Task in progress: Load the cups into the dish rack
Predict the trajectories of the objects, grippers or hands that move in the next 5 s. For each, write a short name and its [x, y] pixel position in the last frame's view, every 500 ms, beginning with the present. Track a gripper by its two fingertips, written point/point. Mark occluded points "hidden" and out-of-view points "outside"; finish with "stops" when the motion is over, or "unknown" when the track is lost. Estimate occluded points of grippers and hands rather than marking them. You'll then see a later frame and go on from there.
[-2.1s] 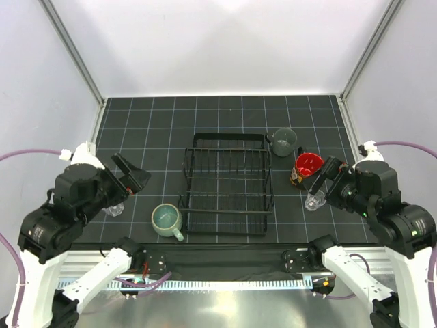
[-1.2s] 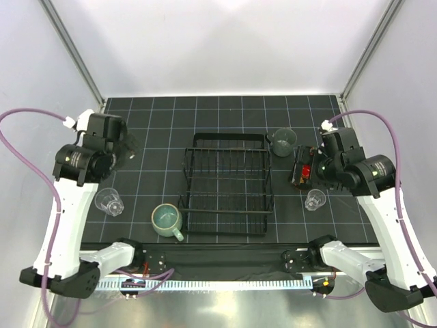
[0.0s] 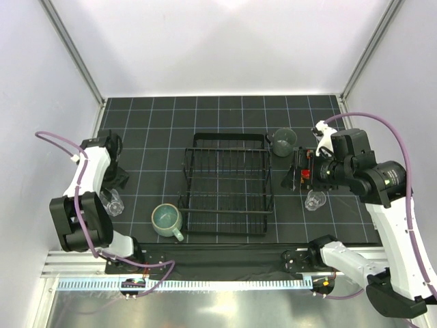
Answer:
large clear glass: [109, 202] [110, 202] [110, 196] [117, 140] [145, 93] [166, 106] [165, 114] [165, 121] [163, 123] [184, 116] [236, 103]
robot's left gripper: [109, 201]/[120, 189] [112, 196]/[117, 190] [117, 189]/[117, 188] [117, 121]/[117, 121] [143, 79]/[143, 79] [158, 106]/[158, 106] [157, 114]/[157, 114] [157, 120]/[157, 120] [156, 117]/[156, 117] [167, 126]/[160, 122] [161, 135]/[168, 129]
robot's right gripper: [283, 184]/[308, 184] [283, 183]/[308, 183] [283, 179]/[308, 179] [277, 167]/[301, 165] [257, 151]/[271, 154] [225, 112]/[227, 120] [194, 108]/[197, 113] [175, 112]/[180, 117] [169, 110]/[174, 113] [179, 107]/[188, 109] [239, 93]/[256, 94]

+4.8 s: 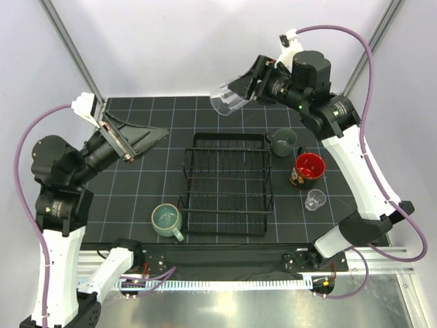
large clear glass: [231, 96] [247, 119] [250, 140] [249, 146] [248, 147] [246, 145] [246, 148] [246, 148] [246, 148] [245, 151] [248, 161]
robot's left gripper: [164, 134]/[167, 128] [157, 146]/[168, 139] [154, 152]/[167, 144] [154, 156]/[167, 147] [154, 158]/[167, 149] [153, 161]/[167, 152] [153, 162]/[167, 152] [154, 162]/[168, 153] [152, 165]/[167, 157] stops
robot's right gripper: [230, 88]/[245, 91] [244, 111]/[261, 109] [244, 136]/[259, 132] [243, 142]/[257, 137] [242, 143]/[256, 139] [240, 142]/[254, 138] [239, 146]/[256, 141] [247, 116]/[260, 115] [247, 123]/[248, 123] [244, 139]/[244, 139] [244, 153]/[245, 153]

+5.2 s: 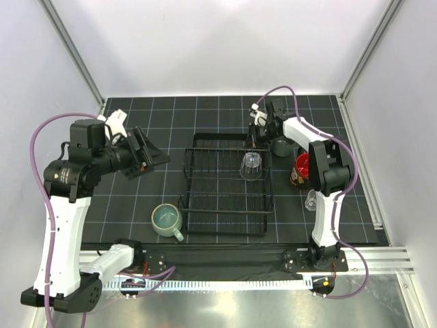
large clear glass: [251, 166] [251, 177] [249, 190] [249, 197] stops
teal speckled mug: [167, 221] [167, 221] [167, 221] [167, 221] [167, 221] [167, 221] [167, 220] [162, 213] [144, 181] [143, 137] [156, 119]
robot's left gripper: [155, 167]/[170, 159] [156, 168]/[170, 159] [157, 168]/[170, 159] [151, 172]/[165, 162] [146, 197]/[158, 185] [144, 222]/[153, 214] [149, 230]/[157, 223] [152, 225]/[153, 225] [131, 169]/[132, 168] [138, 144]/[139, 143] [147, 117]/[147, 116]
robot's right gripper: [243, 154]/[243, 154] [246, 166]/[246, 166] [245, 179]/[245, 179] [244, 188]/[244, 188] [257, 138]/[276, 141] [275, 148]/[298, 151] [274, 155]/[297, 158] [274, 159]/[298, 161] [274, 142]/[296, 144] [251, 133]/[256, 132] [197, 140]/[198, 143]

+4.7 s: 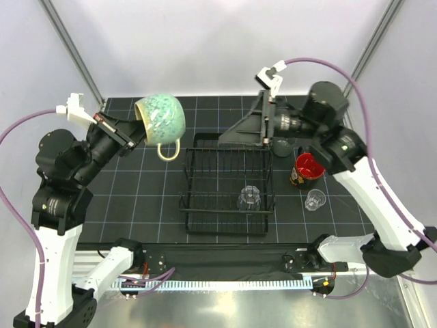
teal speckled mug: [160, 122] [152, 115] [147, 114] [141, 113] [137, 118] [175, 102] [227, 90] [243, 111] [250, 127] [247, 136] [243, 144]
robot's left gripper: [151, 122]/[151, 121] [143, 115]/[143, 114] [140, 115]/[140, 115] [136, 116]/[136, 115] [134, 119]/[135, 116] [140, 132]/[145, 122] [141, 144]/[150, 136] [140, 156]/[153, 149] [140, 156]/[153, 149] stops
robot's right gripper: [220, 138]/[222, 139] [171, 141]/[176, 146] [157, 134]/[161, 139] [147, 139]/[148, 141] [145, 142]/[146, 143] [173, 131]/[175, 132] [241, 105]/[244, 105] [259, 132]/[262, 131] [256, 142]/[258, 141] [253, 153]/[255, 152] [252, 157]/[255, 155]

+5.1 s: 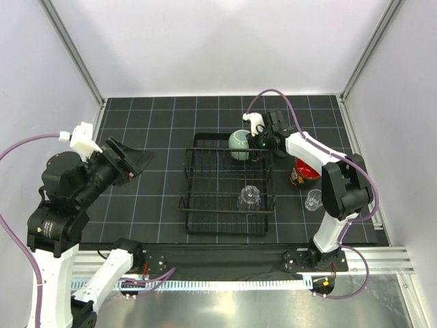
large clear glass: [249, 199] [249, 199] [249, 199] [249, 199] [249, 200] [249, 204] [249, 204] [249, 206] [250, 215] stops
teal speckled mug: [242, 146] [241, 147] [241, 148] [241, 148] [242, 149] [243, 154] [243, 162] [243, 180] [242, 191] stops
robot's left gripper: [139, 160]/[153, 152] [138, 160]/[152, 152] [139, 160]/[152, 152] [141, 160]/[154, 153] [141, 164]/[155, 156] [144, 165]/[158, 156] [143, 168]/[157, 158] [146, 170]/[160, 160] [146, 170]/[160, 161] [145, 169]/[160, 160] [143, 166]/[158, 157]
robot's right gripper: [251, 157]/[254, 156] [251, 160]/[254, 158] [250, 157]/[258, 152] [250, 123]/[256, 122] [237, 128]/[244, 128] [235, 140]/[242, 140] [236, 145]/[244, 145] [233, 165]/[241, 164] [237, 173]/[246, 172] [261, 125]/[279, 128] [272, 118]/[284, 131]

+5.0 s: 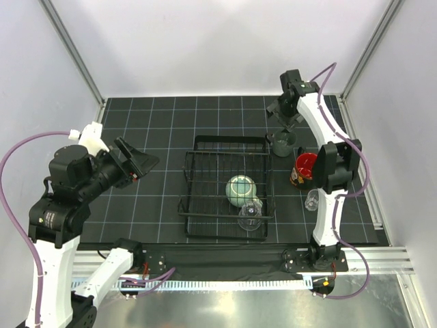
gray lettered mug: [283, 141] [283, 141] [284, 144] [287, 141] [281, 94] [246, 91] [252, 99] [258, 105] [257, 105] [254, 104] [240, 106]
robot's left gripper: [143, 167]/[158, 157] [139, 167]/[156, 157] [139, 168]/[155, 158] [134, 169]/[151, 159] [142, 152]/[155, 142] [181, 128]/[183, 114] [215, 133]/[219, 126] [236, 129]/[244, 126] [250, 129]/[255, 128] [255, 130]/[256, 129] [240, 131]/[242, 131]
robot's right gripper: [272, 119]/[284, 131] [282, 124]/[289, 136] [284, 133]/[287, 141] [284, 137]/[285, 138] [278, 78]/[279, 79] [241, 95]/[241, 94] [252, 97]/[251, 96] [261, 107]/[260, 107] [257, 107]/[257, 106] [253, 104]/[253, 104] [248, 114]/[250, 111]

